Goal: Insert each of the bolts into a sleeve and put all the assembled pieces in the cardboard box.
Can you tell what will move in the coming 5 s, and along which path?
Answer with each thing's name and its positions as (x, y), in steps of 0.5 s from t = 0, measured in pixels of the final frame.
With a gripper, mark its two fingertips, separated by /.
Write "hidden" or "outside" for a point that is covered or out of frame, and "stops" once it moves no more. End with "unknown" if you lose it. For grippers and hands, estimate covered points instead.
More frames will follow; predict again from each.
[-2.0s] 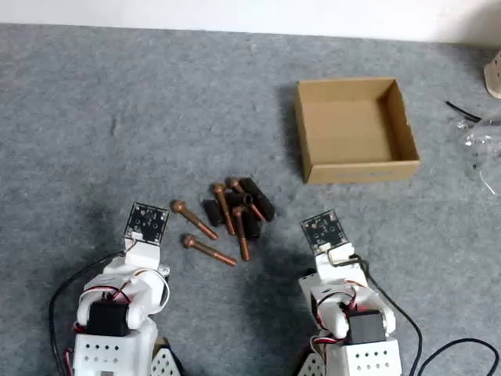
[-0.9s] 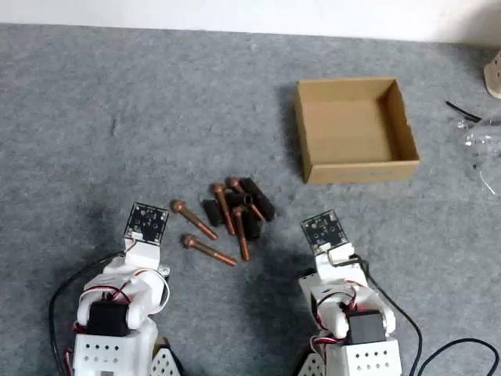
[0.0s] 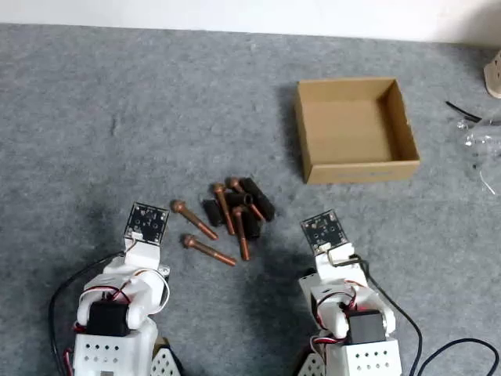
left gripper: (142, 260)/(149, 262) (142, 260)/(149, 262) (142, 260)/(149, 262) (142, 260)/(149, 262) (142, 260)/(149, 262) (142, 260)/(149, 262) (142, 260)/(149, 262) (142, 260)/(149, 262) (136, 258)/(142, 260) (68, 188)/(75, 191) (39, 135)/(46, 136)

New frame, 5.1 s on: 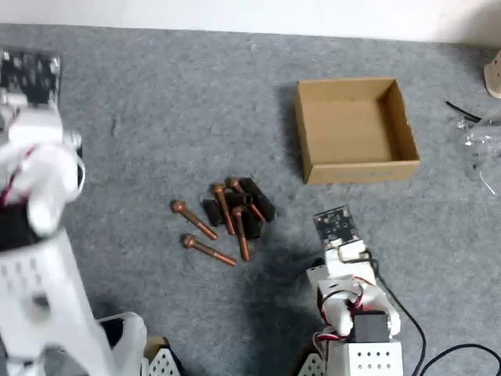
left gripper: (45, 129)/(52, 129) (125, 155)/(132, 157) (147, 186)/(154, 188) (130, 196)/(137, 196) (124, 196)/(132, 196) (124, 196)/(132, 196) (124, 196)/(132, 196) (124, 196)/(132, 196) (124, 196)/(132, 196) (135, 198)/(145, 197) (152, 202)/(166, 200)
right gripper: (324, 258)/(331, 255) (330, 226)/(337, 223) (272, 202)/(285, 196) (261, 210)/(280, 199) (258, 210)/(278, 200) (257, 213)/(277, 202) (263, 216)/(277, 210) (268, 213)/(282, 207) (276, 214)/(291, 207) (284, 214)/(299, 206) (289, 212)/(305, 206)

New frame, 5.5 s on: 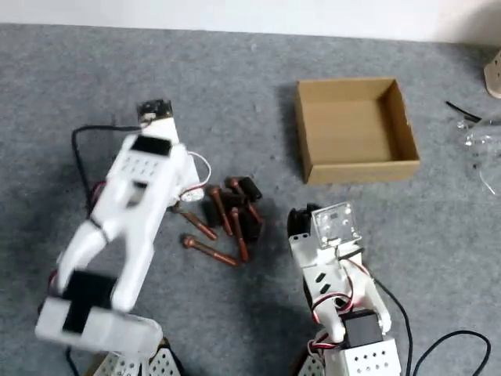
copper bolt: (193, 219) (193, 219) (193, 219) (192, 220) (190, 221) (188, 223) (182, 220) (171, 214) (158, 197) (156, 179) (164, 155)
copper bolt: (208, 250) (208, 250) (208, 250) (207, 254) (203, 265) (200, 275) (199, 290) stops
black sleeve: (305, 217) (305, 215) (305, 215) (305, 215) (305, 215) (305, 215) (305, 215) (305, 215) (278, 212) (256, 216) (242, 224)
left gripper: (169, 205)/(188, 202) (174, 215)/(190, 213) (176, 212)/(197, 210) (178, 215)/(201, 211) (179, 218)/(197, 214) (181, 220)/(194, 217) (175, 216)/(187, 214) (164, 210)/(177, 208) (150, 193)/(164, 193) (148, 178)/(163, 174) (153, 152)/(174, 154)
right gripper: (295, 210)/(311, 205) (294, 208)/(310, 203) (294, 208)/(310, 203) (294, 208)/(310, 203) (294, 208)/(310, 203) (294, 208)/(310, 203) (294, 208)/(310, 203) (294, 208)/(310, 203) (268, 204)/(283, 197) (244, 214)/(261, 205) (225, 219)/(241, 207)

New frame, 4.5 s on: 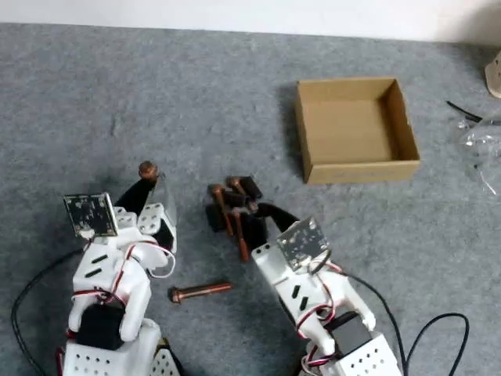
copper bolt: (156, 179) (164, 155) (181, 166) (198, 177) (212, 188) (210, 193) (217, 199) (229, 206) (232, 208) (238, 221) (244, 219)
black sleeve: (256, 216) (242, 224) (242, 224) (242, 224) (242, 224) (242, 224) (242, 224) (243, 224) (243, 224) (242, 224) (245, 219)
left gripper: (148, 178)/(163, 174) (153, 152)/(174, 154) (169, 163)/(190, 162) (185, 174)/(206, 170) (197, 184)/(218, 178) (196, 189)/(218, 184) (204, 195)/(225, 190) (217, 200)/(238, 195) (215, 197)/(246, 193) (210, 197)/(264, 204) (168, 177)/(211, 165)
right gripper: (244, 214)/(261, 205) (225, 219)/(241, 207) (225, 220)/(241, 207) (224, 220)/(241, 206) (224, 220)/(240, 206) (224, 220)/(240, 206) (225, 220)/(241, 205) (226, 219)/(243, 205) (225, 219)/(243, 204) (225, 219)/(242, 205) (229, 217)/(247, 200)

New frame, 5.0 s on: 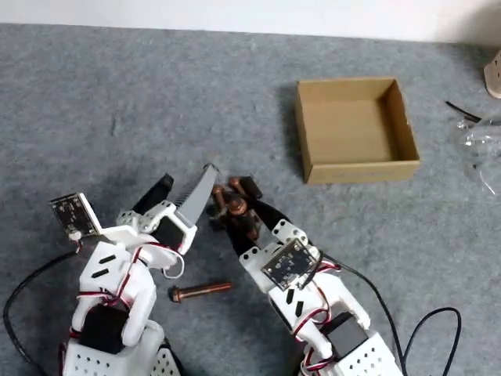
copper bolt: (244, 219) (273, 206) (302, 194) (308, 146) (328, 140) (326, 132) (322, 132) (314, 134) hidden (309, 133) (309, 133)
black sleeve: (245, 219) (274, 208) (302, 196) (308, 147) (329, 142) (326, 135) (323, 134) hidden hidden (310, 136) (310, 136)
left gripper: (168, 177)/(211, 165) (162, 175)/(186, 170) (156, 174)/(160, 175) (156, 174)/(160, 175) (156, 174)/(160, 175) (156, 174)/(160, 175) (156, 174)/(160, 175) (156, 174)/(160, 175) (156, 174)/(160, 175) (121, 170)/(126, 169) (117, 169)/(121, 168)
right gripper: (229, 217)/(247, 200) (260, 201)/(279, 188) (290, 184)/(310, 176) (296, 144)/(315, 136) (322, 139)/(338, 135) (320, 136)/(337, 132) (318, 136)/(342, 131) (313, 138)/(335, 132) (261, 167)/(279, 157) (232, 208)/(250, 197) (231, 213)/(250, 201)

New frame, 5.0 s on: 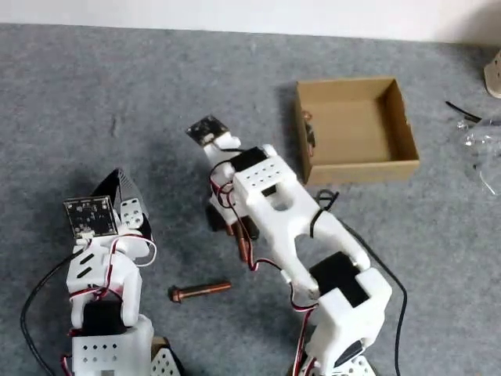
copper bolt: (223, 209) hidden hidden (214, 215) (213, 215) (213, 215) (209, 216) (202, 219) stops
copper bolt: (240, 233) (239, 235) (237, 237) (229, 239) (223, 230) (223, 227) (225, 230) (228, 234) stops
black sleeve: (215, 218) (210, 220) (205, 222) (202, 222) (202, 222) (202, 222) (199, 224) (195, 226) stops
right gripper: (231, 213)/(250, 201) (227, 216)/(245, 203) (222, 219)/(240, 205) (224, 216)/(241, 202) (235, 210)/(252, 196) (236, 208)/(254, 196) (227, 207)/(246, 196) (213, 207)/(233, 195) (207, 213)/(227, 201) (214, 208)/(234, 197) (218, 206)/(236, 196)

